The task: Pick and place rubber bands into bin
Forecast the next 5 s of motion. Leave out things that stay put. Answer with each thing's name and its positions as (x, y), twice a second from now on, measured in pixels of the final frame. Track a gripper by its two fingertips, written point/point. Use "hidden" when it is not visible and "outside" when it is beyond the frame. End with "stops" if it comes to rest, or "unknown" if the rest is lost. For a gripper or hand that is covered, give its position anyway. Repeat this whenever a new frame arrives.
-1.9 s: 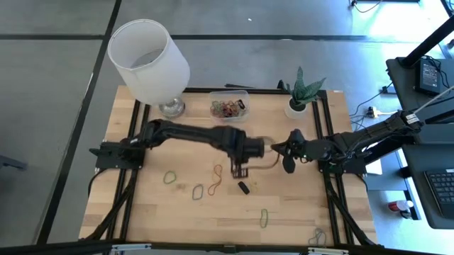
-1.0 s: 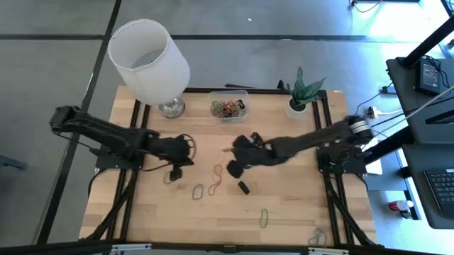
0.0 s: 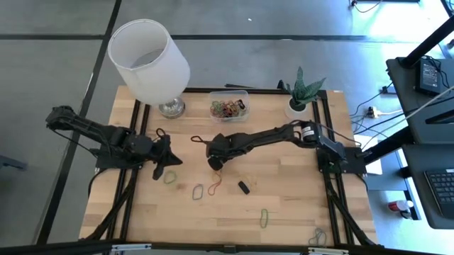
red rubber band: (214, 185) (214, 185) (220, 178) (226, 170) (231, 163) stops
orange rubber band: (218, 171) (218, 170) hidden hidden hidden hidden hidden hidden hidden (238, 107) (238, 107)
robot's left gripper: (182, 163)/(182, 163) (183, 161)/(183, 162) (184, 160)/(184, 160) (184, 160)/(184, 160) (185, 157)/(185, 157) (188, 149)/(188, 149) (190, 143)/(190, 144) (191, 142)/(191, 142) (191, 143)/(191, 143) (192, 149)/(192, 149) (196, 148)/(196, 148)
robot's right gripper: (223, 156)/(226, 153) (224, 152)/(224, 152) (230, 139)/(230, 139) (229, 142)/(229, 142) (232, 133)/(232, 133) (229, 102)/(229, 102) (235, 96)/(235, 96) (235, 104)/(236, 103) (234, 103)/(237, 99) (240, 113)/(242, 110) (261, 143)/(262, 141)

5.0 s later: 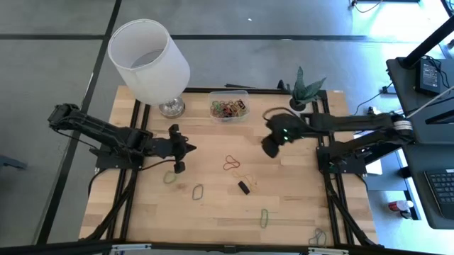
robot's left gripper: (196, 148)/(196, 148) (211, 155)/(211, 155) (211, 173)/(212, 173) (196, 186)/(199, 190) (195, 189)/(196, 189) (222, 164)/(222, 164) (239, 111)/(239, 112) (231, 103)/(231, 103) (230, 112)/(231, 113) (228, 107)/(231, 111) (232, 106)/(236, 109)
robot's right gripper: (261, 143)/(262, 141) (281, 153)/(282, 151) (286, 155)/(286, 153) (286, 155)/(286, 153) (285, 155)/(286, 153) (282, 154)/(283, 152) (279, 150)/(280, 149) (278, 144)/(279, 142) stops

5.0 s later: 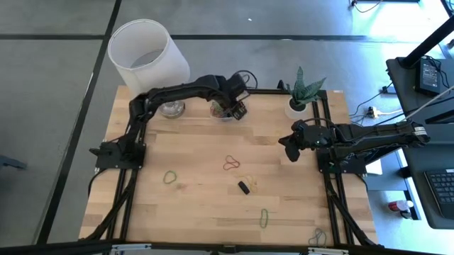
robot's left gripper: (232, 106)/(236, 109) (243, 142)/(243, 142) (231, 170)/(231, 170) (206, 165)/(206, 165) (189, 162)/(189, 162) (184, 166)/(184, 166) (182, 170)/(182, 170) (184, 165)/(184, 165) (189, 152)/(189, 152) (189, 147)/(189, 148) (189, 152)/(189, 152)
robot's right gripper: (278, 142)/(279, 141) (279, 143)/(280, 141) (274, 140)/(274, 140) (254, 158)/(254, 158) (242, 187)/(244, 184) (244, 191)/(249, 186) (234, 175)/(234, 175) (226, 132)/(226, 132) (229, 104)/(229, 104) (225, 109)/(226, 108) (224, 103)/(227, 98)

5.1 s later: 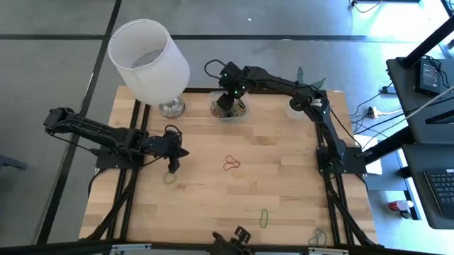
light green rubber band: (170, 177) (170, 177) (170, 177) hidden hidden hidden hidden hidden hidden hidden (231, 110)
robot's left gripper: (189, 153)/(189, 153) (188, 158)/(188, 158) (185, 164)/(185, 164) (169, 169)/(169, 169) (167, 175)/(169, 178) (171, 177)/(171, 177) (199, 158)/(199, 158) (230, 119)/(230, 119) (228, 105)/(228, 105) stops
robot's right gripper: (223, 102)/(227, 98) (231, 111)/(232, 110) (241, 156)/(241, 156) (269, 168)/(269, 167) (285, 164)/(285, 164) (287, 162)/(287, 162) (287, 162)/(287, 162) (288, 161)/(288, 160) (287, 153)/(287, 152) (287, 148)/(287, 148) (286, 145)/(286, 145)

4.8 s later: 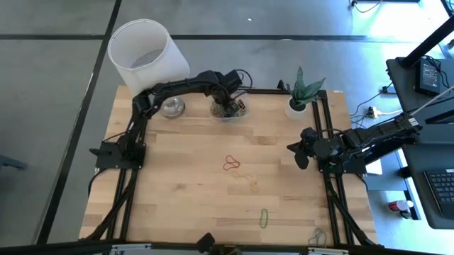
tan rubber band: (269, 139) (269, 139) (269, 139) (268, 139) (267, 140) hidden hidden hidden hidden hidden (228, 109)
robot's left gripper: (225, 103)/(228, 105) (228, 123)/(229, 125) (228, 168)/(228, 168) (217, 182)/(217, 182) (198, 171)/(198, 171) (186, 161)/(186, 161) (185, 157)/(185, 157) (184, 159)/(184, 159) (185, 158)/(185, 158) (191, 152)/(191, 152) (206, 154)/(206, 154)
robot's right gripper: (287, 148)/(287, 148) (280, 145)/(281, 144) (268, 147)/(271, 143) (263, 144)/(266, 140) (257, 138)/(257, 138) (233, 106)/(233, 106) (226, 100)/(226, 100) (227, 105)/(230, 104) (229, 111)/(235, 108) (241, 112)/(245, 108) (269, 143)/(271, 140)

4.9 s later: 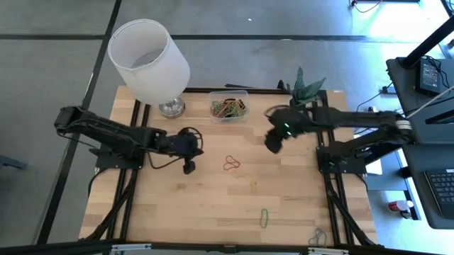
robot's left gripper: (203, 152)/(203, 152) (219, 157)/(220, 157) (230, 161)/(231, 164) (228, 159)/(229, 165) (230, 161)/(230, 161) (233, 138)/(233, 138) (226, 148)/(226, 151) (234, 159)/(232, 166) (232, 162)/(231, 166) (239, 156)/(239, 156) (245, 117)/(245, 117)
robot's right gripper: (264, 136)/(266, 133) (280, 162)/(280, 162) (282, 168)/(282, 167) (282, 168)/(282, 167) (279, 164)/(279, 164) (277, 156)/(277, 156) (275, 155)/(276, 155) (276, 155)/(276, 155) (276, 163)/(276, 163) (274, 167)/(274, 166) (272, 163)/(272, 163)

